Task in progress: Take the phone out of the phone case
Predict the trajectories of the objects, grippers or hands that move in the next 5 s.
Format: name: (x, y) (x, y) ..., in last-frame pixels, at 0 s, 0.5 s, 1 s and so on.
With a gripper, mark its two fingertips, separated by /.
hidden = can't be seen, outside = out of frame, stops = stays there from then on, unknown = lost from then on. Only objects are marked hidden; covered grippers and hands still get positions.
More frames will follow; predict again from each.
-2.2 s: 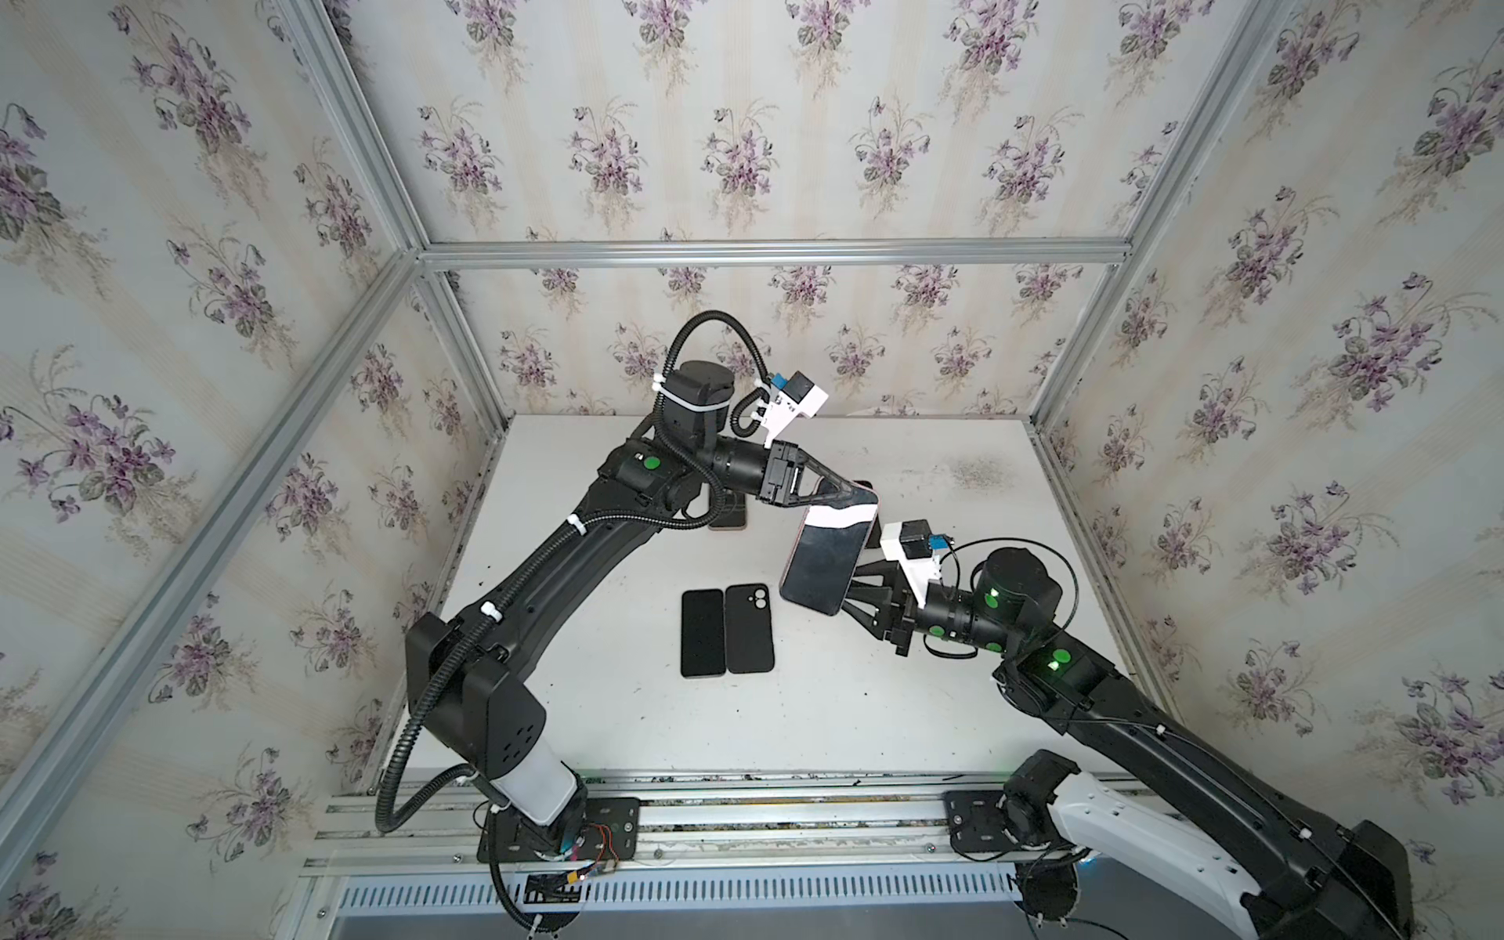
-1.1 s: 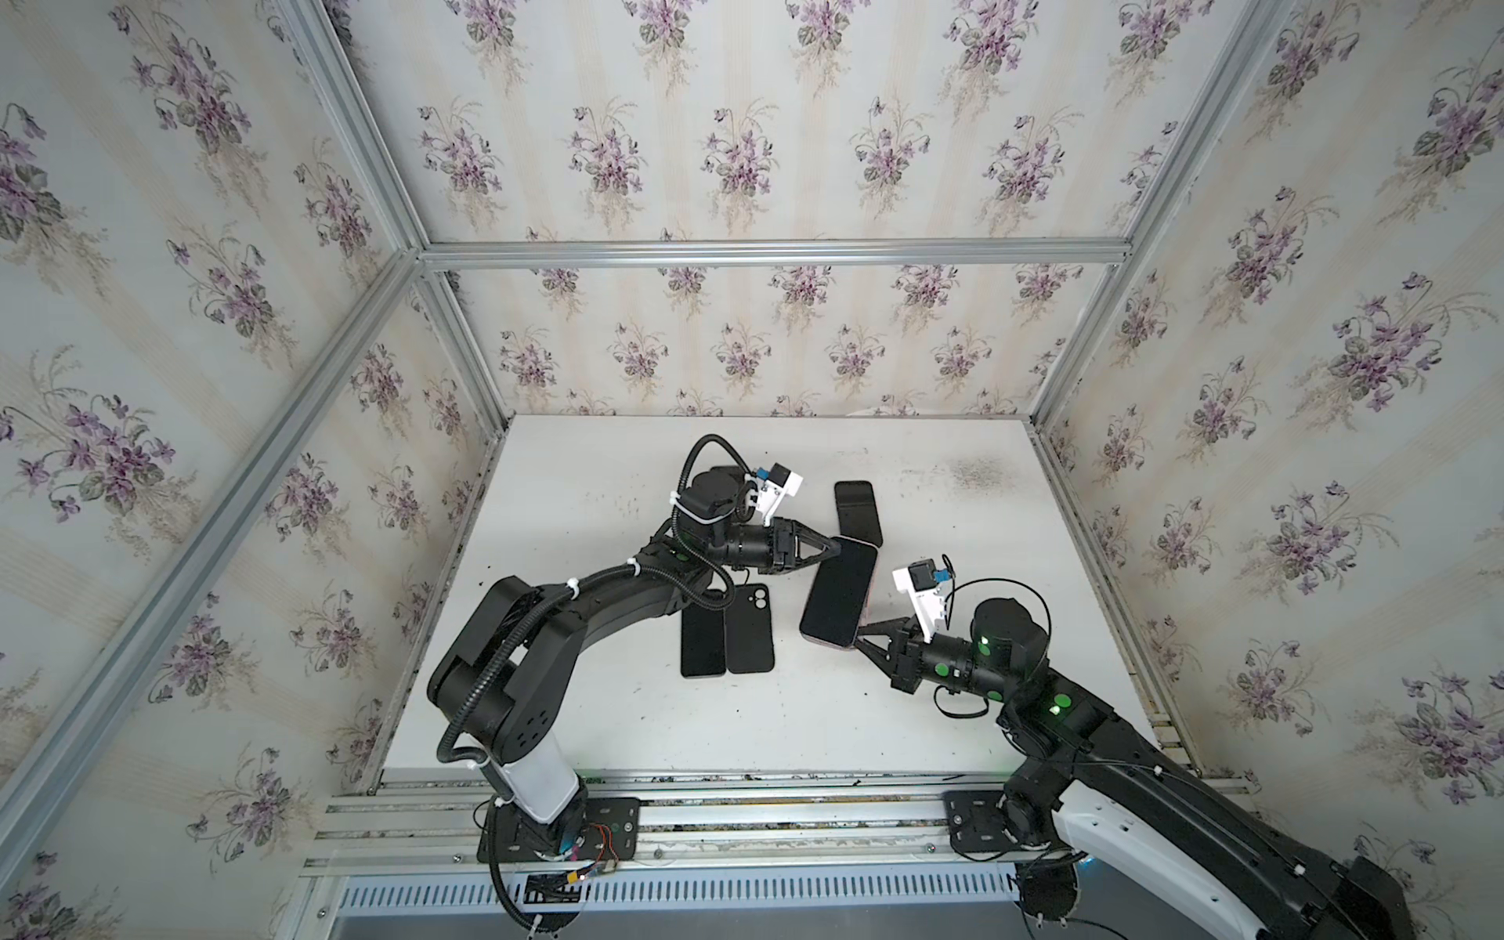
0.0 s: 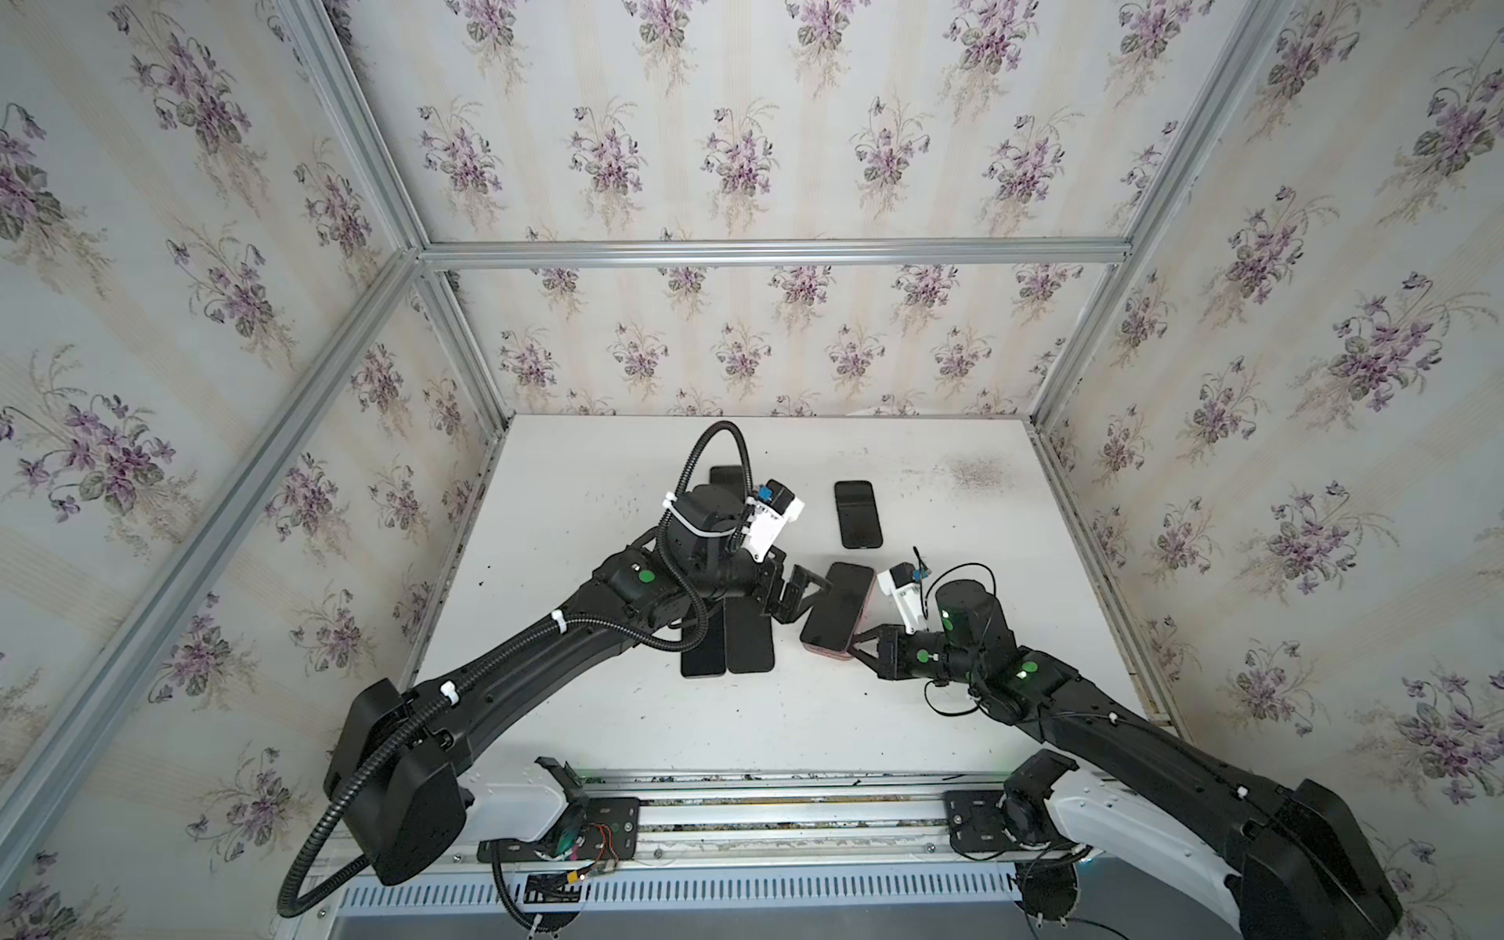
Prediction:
pink phone case: (839, 613) (845, 613) (848, 613) (851, 613) (850, 614) (846, 618) (849, 626) (859, 628) stops
robot's left gripper: (787, 559)/(830, 590) (807, 611)/(844, 663) (809, 604)/(842, 652) (813, 598)/(834, 629) (826, 617)/(830, 623) (812, 612)/(817, 617) (789, 617)/(793, 622) (800, 628)/(803, 633) (818, 637)/(821, 642) (822, 648)/(831, 661) (800, 602)/(844, 642)
robot's right gripper: (846, 644)/(847, 644) (842, 638)/(844, 638) (841, 638)/(843, 638) (841, 639)/(843, 639) (841, 642)/(842, 642) (842, 646)/(844, 646) (861, 660)/(862, 661) (869, 657)/(871, 658) (874, 659)/(877, 660) stops

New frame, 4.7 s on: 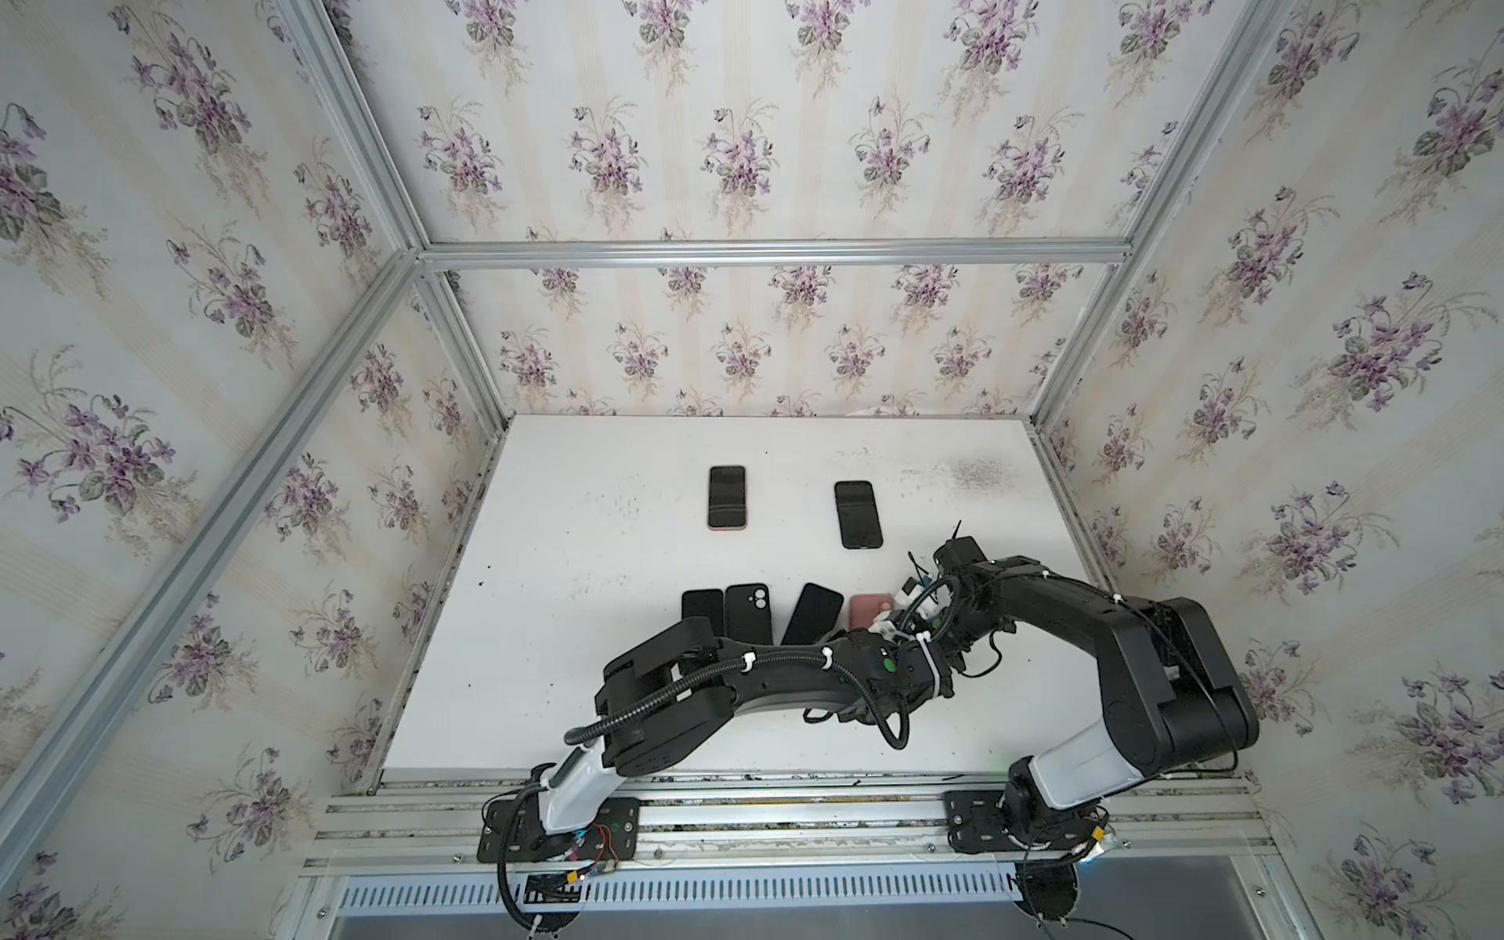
pink phone case: (869, 634) (865, 634) (846, 630) (834, 630) stops
robot's left gripper: (820, 640)/(839, 665) (770, 590)/(824, 627) (676, 577)/(742, 588) (653, 574)/(720, 578) (649, 572)/(715, 575) (636, 555)/(703, 552) (605, 492)/(678, 488) (583, 485)/(659, 482) (579, 505)/(655, 500) (587, 505)/(661, 500) (597, 506)/(670, 500)
robot's right gripper: (887, 670)/(889, 671) (879, 668)/(882, 669) (862, 664)/(865, 665) (852, 660)/(854, 661) (840, 658)/(852, 661) (854, 621)/(883, 622) (862, 544)/(915, 541) (845, 519)/(897, 518) (837, 522)/(884, 521) (842, 530)/(884, 528) (846, 531)/(884, 530)

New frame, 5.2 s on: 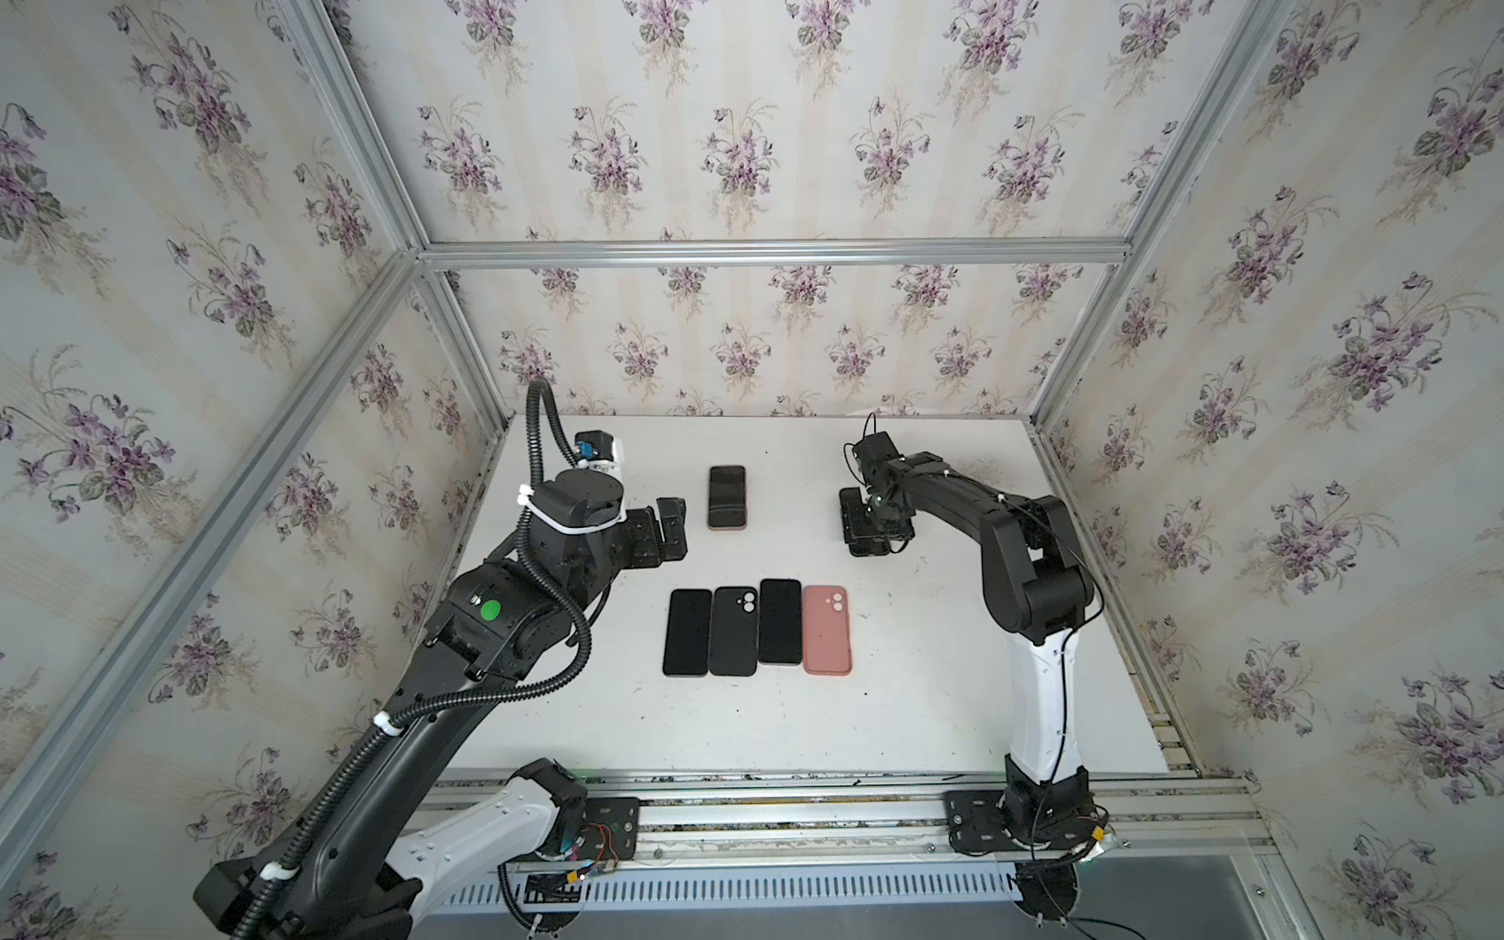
black phone: (862, 522) (869, 525) (860, 515) (843, 517) (835, 525) (826, 517) (818, 489) (790, 452) (775, 439) (778, 431) (778, 424)
black phone case: (862, 522) (869, 525) (860, 515) (843, 517) (835, 525) (826, 517) (818, 489) (790, 452) (775, 439) (778, 431) (778, 424)
robot's left gripper: (611, 509)/(682, 504) (681, 504)/(742, 498) (763, 491)/(811, 484) (790, 501)/(826, 492) (799, 503)/(816, 499) (807, 505)/(812, 504) (793, 462)/(797, 461) (753, 420)/(757, 418) (735, 424)/(738, 420) stops
robot's right gripper: (850, 538)/(888, 536) (859, 543)/(898, 542) (843, 540)/(881, 531) (826, 548)/(863, 530) (817, 561)/(853, 540) (818, 565)/(853, 544) (828, 553)/(871, 530) (851, 518)/(888, 521) (820, 482)/(827, 491) (814, 470)/(814, 475) (807, 469)/(805, 473)

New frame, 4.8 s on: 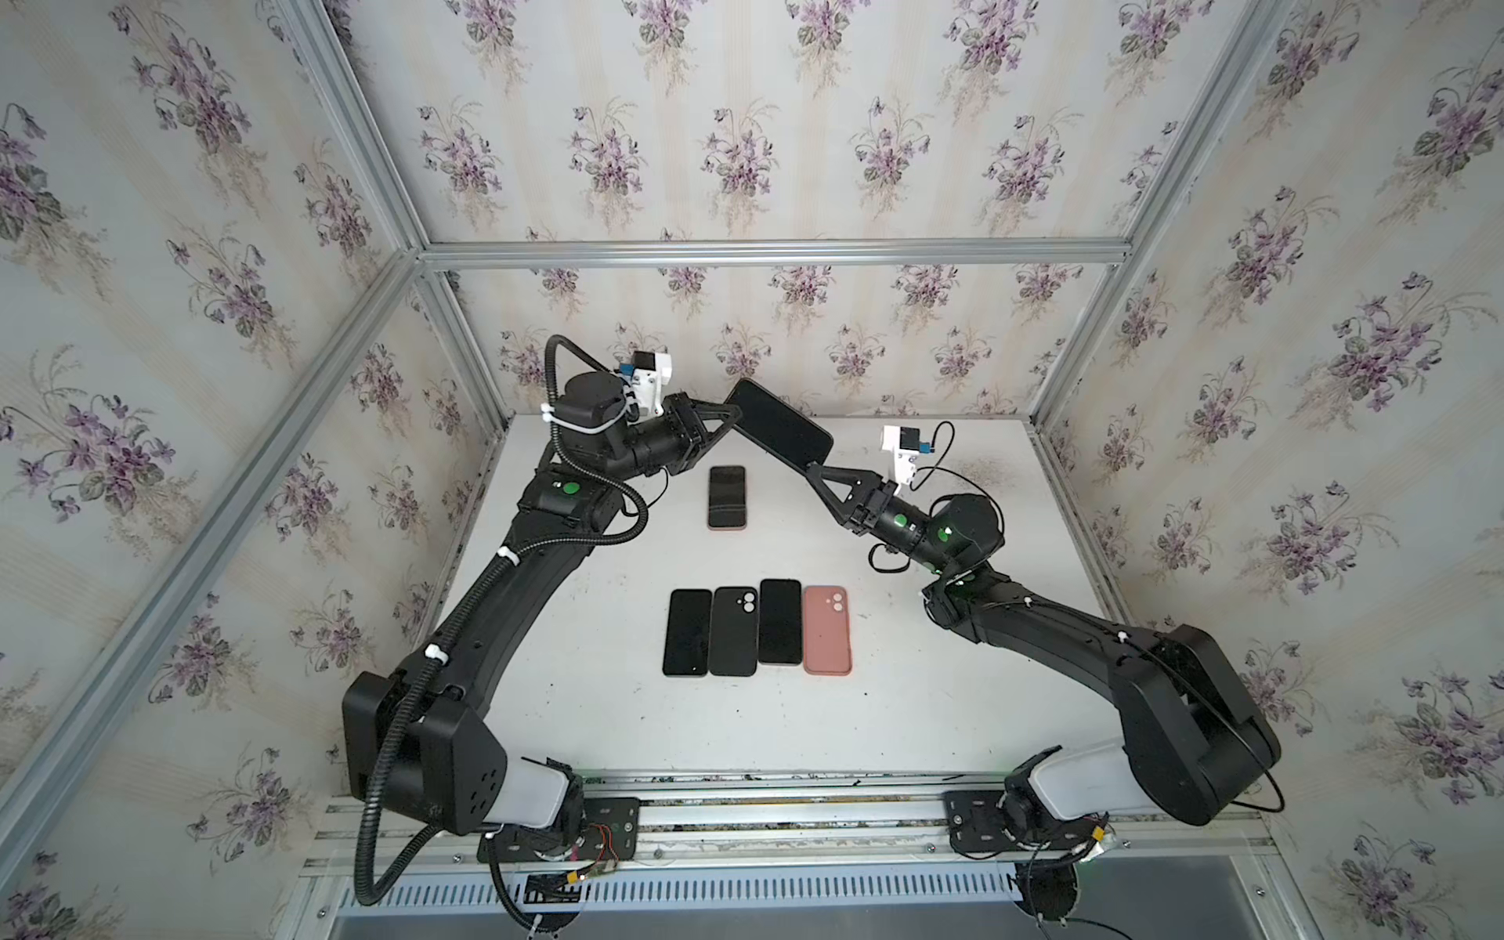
black phone: (778, 425) (779, 421) (784, 425) (793, 441) (802, 457) (792, 508) (795, 525) (799, 529) (801, 529) (804, 531) (812, 535)
black phone case: (778, 425) (779, 421) (784, 425) (793, 441) (802, 457) (792, 508) (795, 525) (799, 529) (801, 529) (804, 531) (812, 535)
robot's left gripper: (737, 415)/(740, 411) (737, 411)/(739, 407) (742, 409)/(744, 405) (754, 406)/(756, 402) (767, 428)/(769, 426) (769, 484)/(772, 487) (776, 495)/(778, 500) (780, 496)/(783, 501) (782, 495)/(785, 500) (789, 493)/(792, 498) (809, 482)/(811, 486)
robot's right gripper: (810, 470)/(808, 474) (805, 468)/(804, 470) (805, 478)/(804, 478) (811, 486)/(812, 483) (848, 503)/(861, 482) (852, 564)/(859, 528) (838, 590)/(837, 559) (835, 584)/(833, 559) (832, 581)/(831, 566) (829, 581)/(829, 577) (823, 586)/(822, 580)

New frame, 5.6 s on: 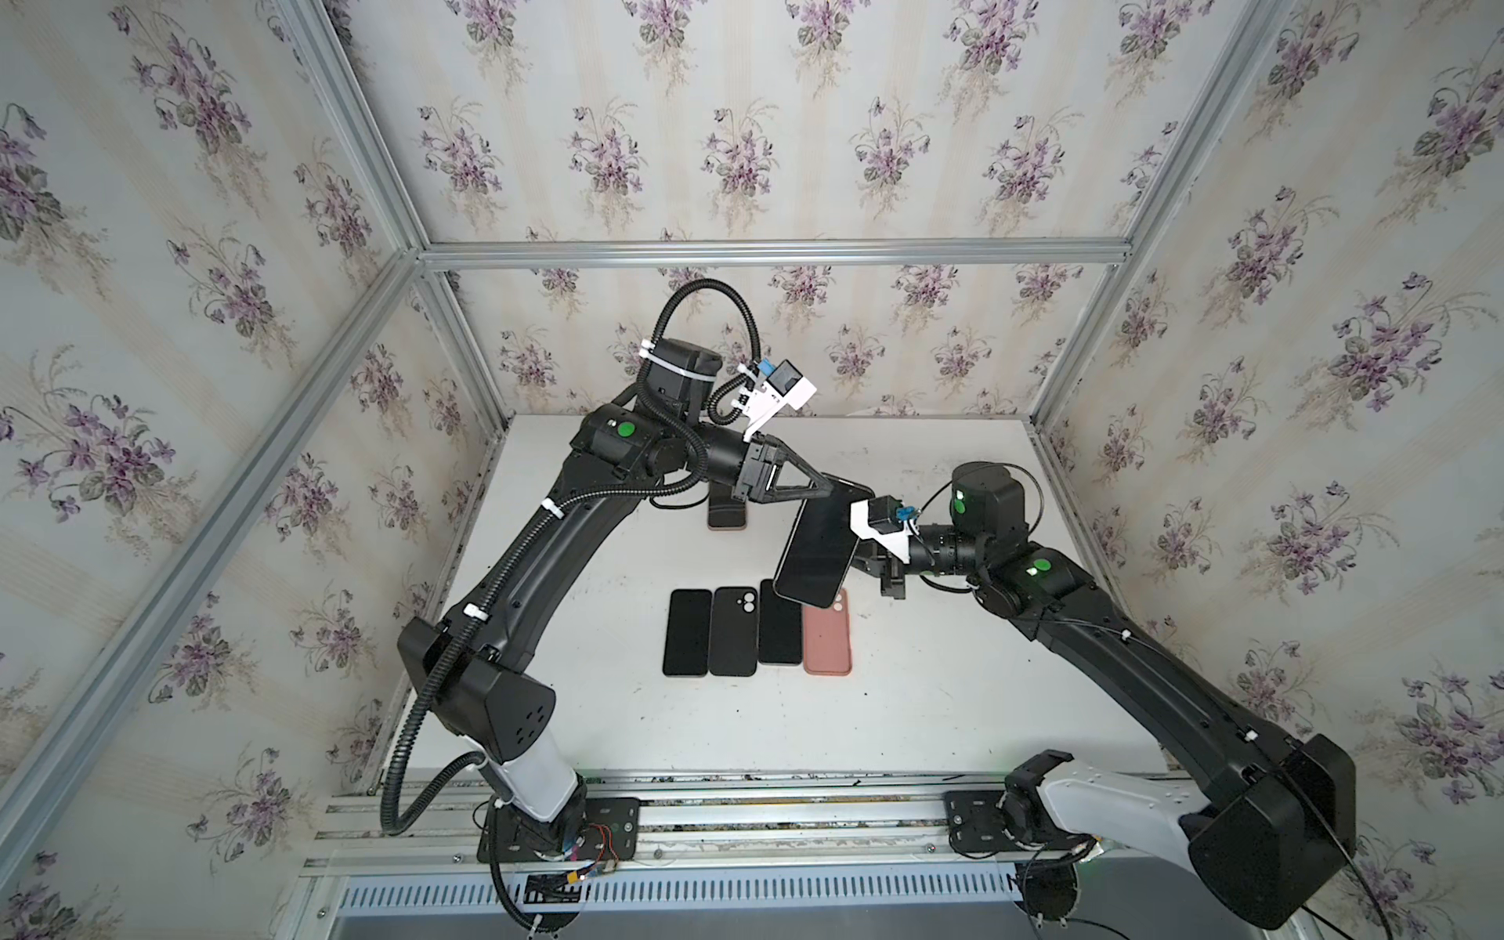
black phone: (823, 540) (827, 493) (835, 472) (837, 471) (838, 467) (839, 464) (841, 461) (843, 462) (844, 476) (842, 484) (844, 499)
black phone case: (823, 540) (827, 493) (835, 472) (837, 471) (838, 467) (839, 464) (841, 461) (843, 462) (844, 476) (842, 484) (844, 499)
robot's left gripper: (827, 485)/(829, 487) (815, 431)/(817, 429) (818, 422)/(820, 419) (819, 418)/(820, 415) (820, 415)/(822, 412) (820, 415)/(821, 412) (821, 412)/(822, 409) (818, 418)/(819, 415) (820, 422)/(821, 420) (822, 436)/(823, 434) (825, 447)/(827, 444)
robot's right gripper: (819, 551)/(819, 548) (851, 575)/(868, 543) (854, 541)/(865, 519) (841, 549)/(849, 524) (837, 545)/(845, 520) (840, 535)/(850, 511) (845, 530)/(855, 509) (852, 527)/(863, 509) (859, 523)/(867, 505) (864, 511)/(869, 497) (863, 530)/(864, 526)

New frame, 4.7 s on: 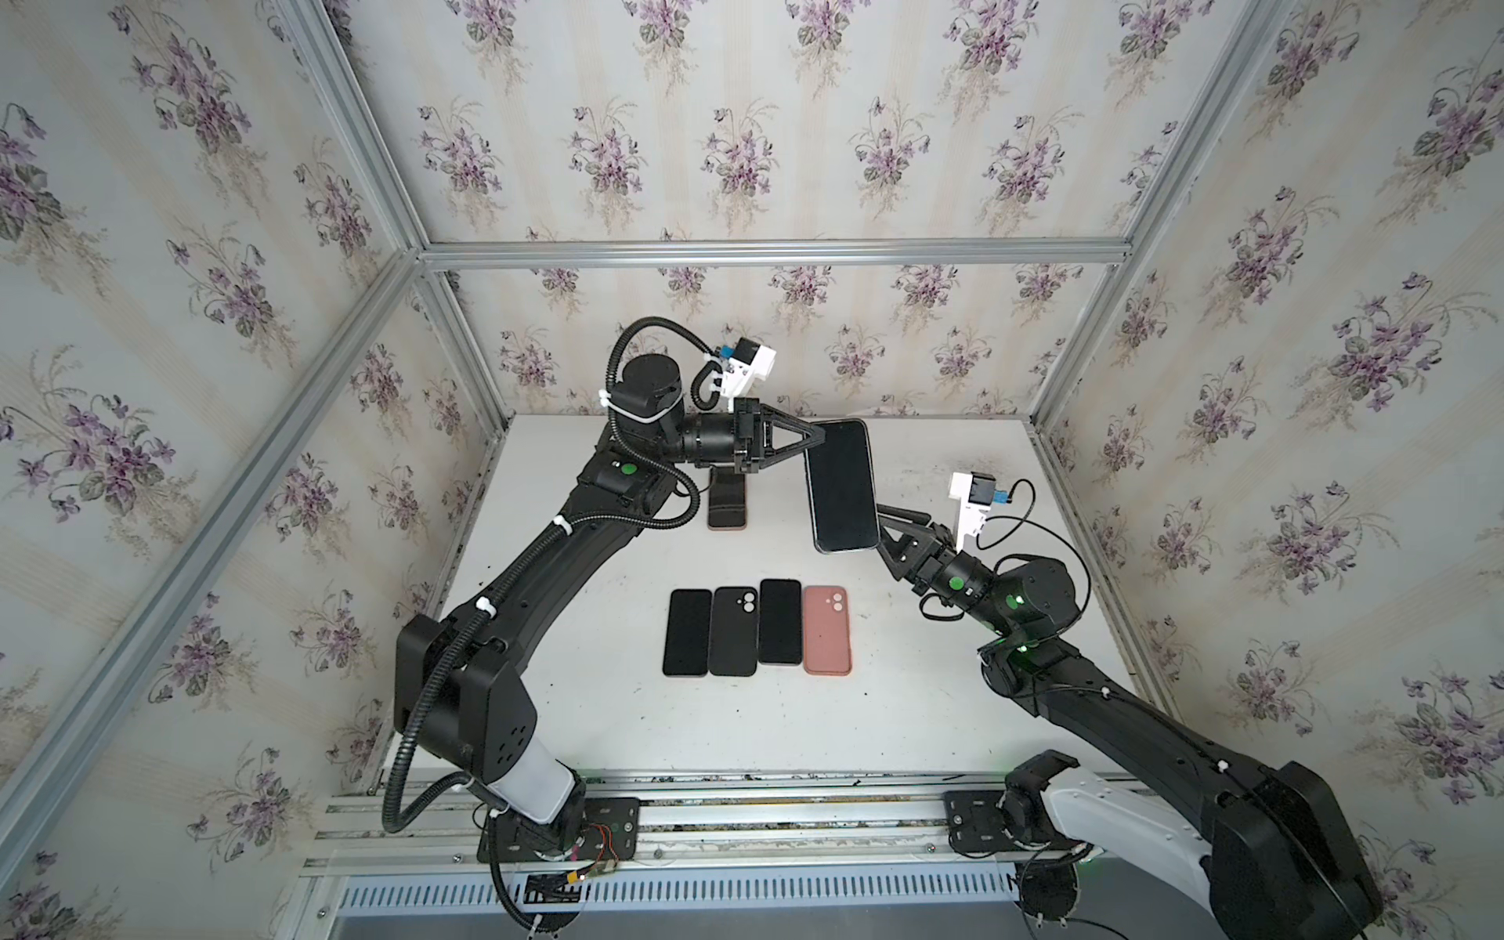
black phone: (841, 486) (845, 508) (855, 543) (864, 572) (868, 585) (873, 599) (875, 606) (876, 608) (867, 624) (875, 629) (886, 630)
black phone case: (841, 486) (845, 508) (855, 546) (864, 576) (869, 589) (875, 601) (879, 608) (883, 610) (919, 624) (933, 627) (938, 627)
robot's left gripper: (821, 436)/(822, 434) (827, 461)/(828, 459) (839, 511)/(853, 495) (832, 521)/(863, 509) (857, 581)/(896, 610) (860, 592)/(892, 627) (863, 597)/(878, 615) (867, 606)/(871, 611) (861, 608)/(865, 612) (872, 620)/(876, 625) (887, 634)/(889, 639)
robot's right gripper: (863, 518)/(865, 508) (866, 541)/(866, 540) (872, 566)/(872, 566) (885, 595)/(887, 596) (892, 605)/(893, 606) (890, 608)/(892, 609) (891, 611)/(892, 612) (894, 614)/(896, 616) (934, 645)/(937, 647) (963, 642)/(966, 644) (960, 650)/(963, 652)

